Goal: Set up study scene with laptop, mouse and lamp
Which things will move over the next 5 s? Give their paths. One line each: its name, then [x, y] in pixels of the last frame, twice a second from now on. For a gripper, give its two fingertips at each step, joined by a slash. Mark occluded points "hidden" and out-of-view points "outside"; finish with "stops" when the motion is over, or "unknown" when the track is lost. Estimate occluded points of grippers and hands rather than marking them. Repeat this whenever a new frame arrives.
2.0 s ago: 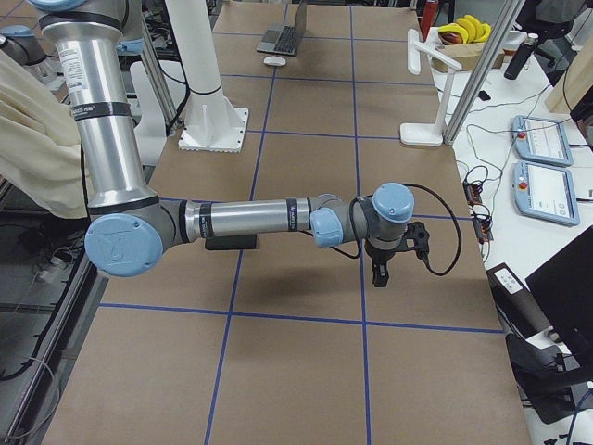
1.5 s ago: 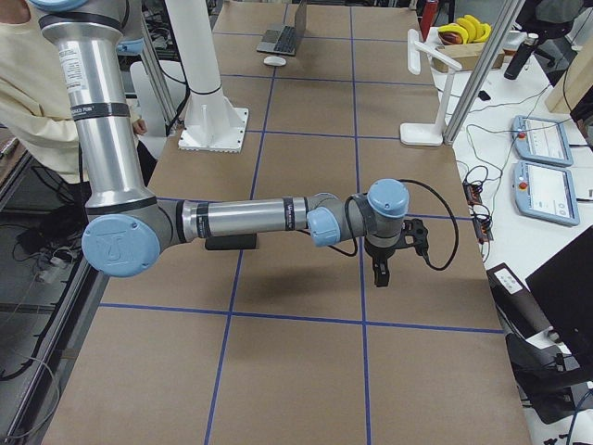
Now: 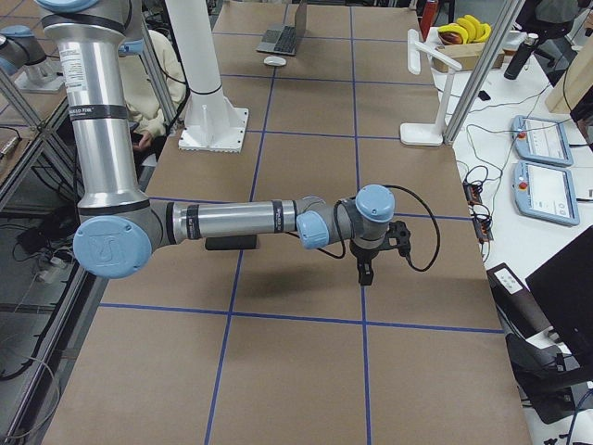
grey laptop: [287, 35] [287, 35] [287, 35] [287, 35] [287, 35] [287, 35] [292, 33] [303, 33] [320, 35] [337, 42] [344, 53]
robot's left gripper: outside outside outside/[308, 0] outside/[307, 3] [293, 2]/[308, 6] [296, 6]/[306, 9] [301, 8]/[302, 8] [308, 7]/[309, 7] [327, 3]/[328, 4] outside [357, 9]/[358, 9]
robot's right gripper: [358, 252]/[363, 281] [356, 252]/[360, 281] [354, 252]/[358, 281] [354, 252]/[358, 280] [354, 251]/[358, 280] [354, 251]/[358, 280] [354, 252]/[358, 280] [354, 253]/[358, 281] [352, 252]/[356, 281] [347, 255]/[351, 283] [342, 260]/[345, 287]

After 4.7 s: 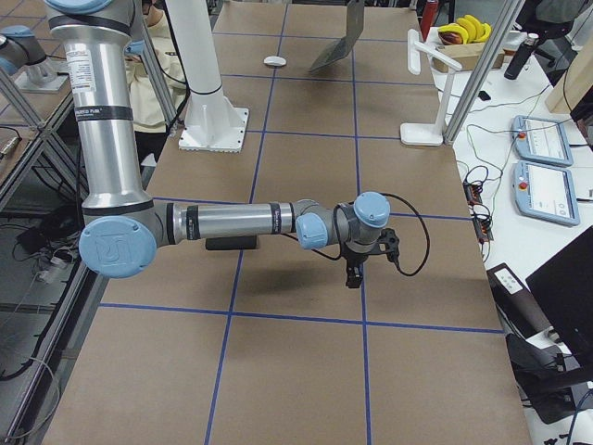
grey laptop: [344, 45] [344, 60] [346, 75] [353, 93] [358, 109] [362, 118] [366, 125] stops
robot's left gripper: [354, 2]/[356, 2] [359, 13]/[360, 14] [364, 35]/[365, 35] [371, 56]/[372, 56] [376, 68]/[377, 67] [378, 82]/[380, 81] [382, 91]/[383, 91] [384, 95]/[385, 94] [383, 95]/[386, 94] [370, 88]/[381, 85] [352, 70]/[371, 62]
robot's right gripper: [345, 257]/[349, 284] [341, 260]/[344, 288] [339, 261]/[341, 289] [338, 261]/[341, 289] [337, 263]/[339, 290] stops

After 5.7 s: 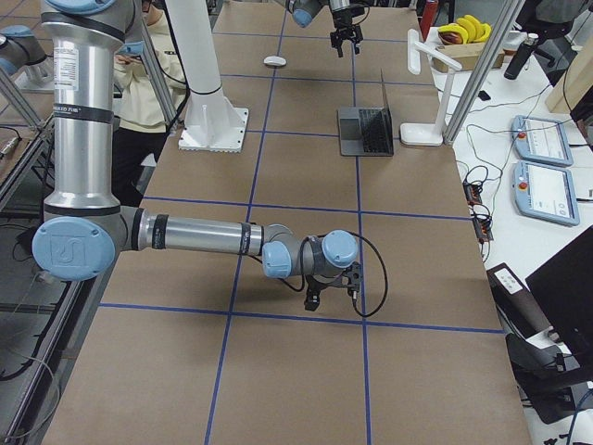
robot's left gripper: [341, 57]/[356, 53] [344, 46]/[355, 44] [344, 43]/[355, 41] stops
robot's right gripper: [312, 274]/[309, 303] [288, 272]/[280, 300] [278, 257]/[272, 284] [269, 241]/[266, 268] [263, 230]/[261, 256] [257, 225]/[255, 251] [250, 224]/[248, 249] [245, 223]/[244, 248] [244, 225]/[243, 250] [244, 223]/[243, 247] [242, 227]/[241, 244]

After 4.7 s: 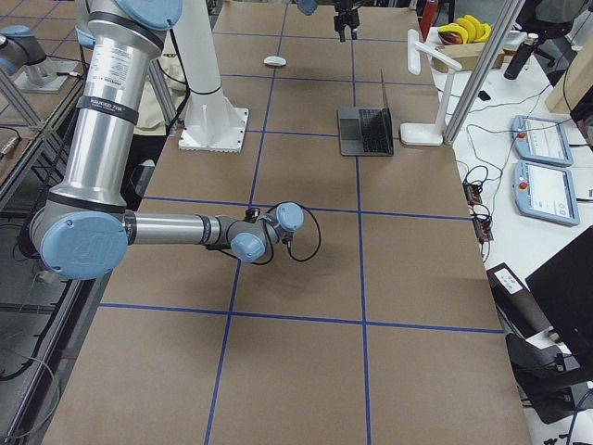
black mouse pad: [232, 236] hidden hidden hidden hidden hidden [346, 159] [363, 150] [370, 144] [372, 139] [361, 169]
robot's right gripper: [243, 223]/[243, 247] [241, 233]/[241, 239] [248, 229]/[248, 229] [272, 216]/[272, 216] [313, 192]/[313, 192] [344, 163]/[344, 163] [349, 149]/[349, 149] [367, 140]/[367, 141] [380, 118]/[380, 119] [379, 115]/[379, 115] [379, 114]/[379, 125]

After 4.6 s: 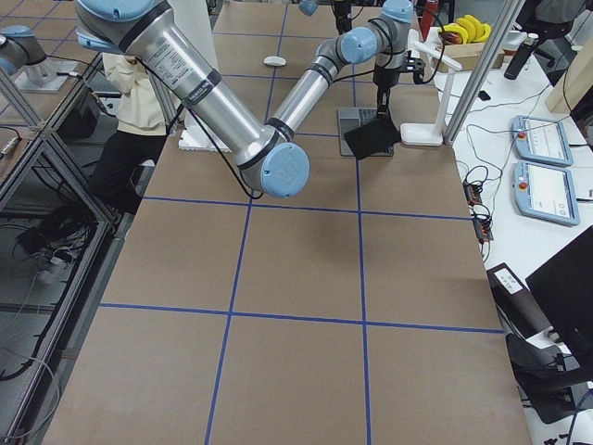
black mouse pad: [372, 138] [359, 176] stops
robot's left gripper: [341, 39]/[346, 42] [340, 39]/[346, 42] [340, 39]/[345, 43] [329, 37]/[333, 42] [315, 42]/[318, 49] [301, 49]/[304, 57] [288, 54]/[288, 63] [283, 53]/[282, 63] [278, 56]/[277, 66] [275, 57]/[273, 67] [274, 58]/[272, 65]
robot's right gripper: [379, 116]/[379, 118] [379, 113]/[379, 126] [373, 124]/[376, 142] [363, 145]/[367, 164] [353, 159]/[358, 178] [348, 161]/[353, 180] stops

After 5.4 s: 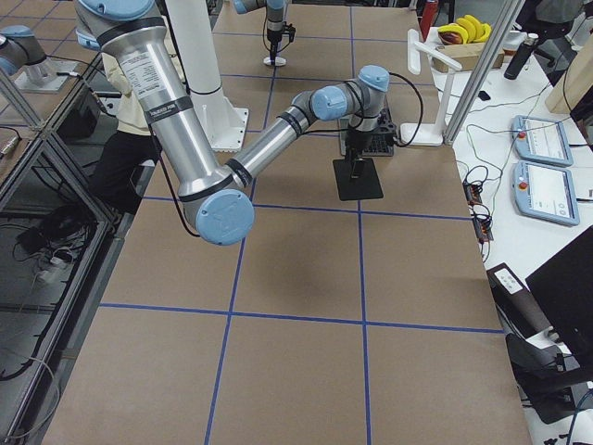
white computer mouse: [274, 61] [277, 63] [283, 67] [299, 77] [314, 88] [323, 94] hidden hidden hidden hidden [346, 165]
robot's left gripper: [274, 58]/[272, 64] [274, 59]/[273, 65] [288, 67]/[287, 72] [305, 77]/[306, 80] [316, 88]/[317, 91] [328, 103]/[331, 107] [339, 123]/[344, 128] [347, 139]/[352, 145] [342, 148]/[346, 154] stops
robot's right gripper: [347, 163]/[352, 181] [347, 163]/[352, 182] [346, 163]/[351, 182] [342, 171]/[346, 189] [341, 175]/[345, 193] [339, 177]/[343, 195] [338, 177]/[342, 195] [337, 177]/[341, 195] [336, 170]/[340, 188] stops

